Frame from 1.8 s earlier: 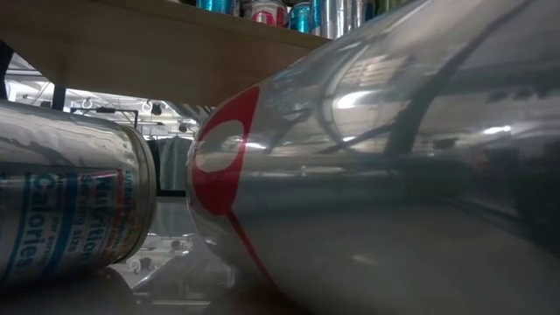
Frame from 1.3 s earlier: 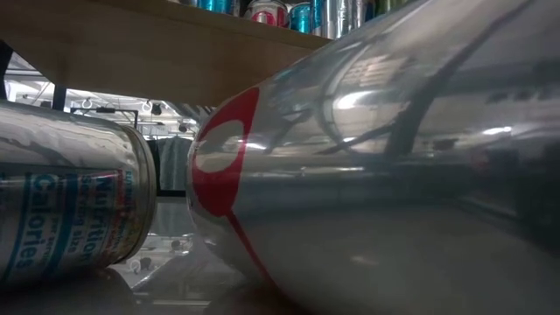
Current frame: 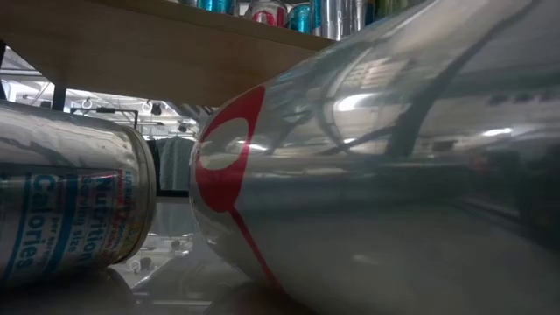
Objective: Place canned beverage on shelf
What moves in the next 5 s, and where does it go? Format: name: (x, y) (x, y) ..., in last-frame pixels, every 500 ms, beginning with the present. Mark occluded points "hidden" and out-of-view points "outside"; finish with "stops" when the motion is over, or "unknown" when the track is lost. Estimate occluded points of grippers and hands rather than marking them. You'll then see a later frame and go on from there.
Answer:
silver and blue beverage can: hidden hidden hidden (207, 2) (223, 4) (232, 6) (234, 6) (239, 7) (241, 7) stops

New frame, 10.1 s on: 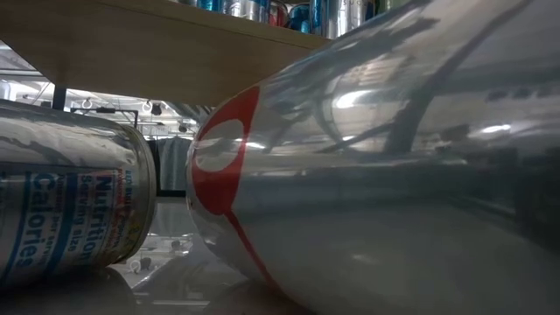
silver and blue beverage can: (245, 8) (242, 8) (239, 7) (237, 7) (234, 6) (232, 6) (233, 6) (232, 6) (229, 6) stops

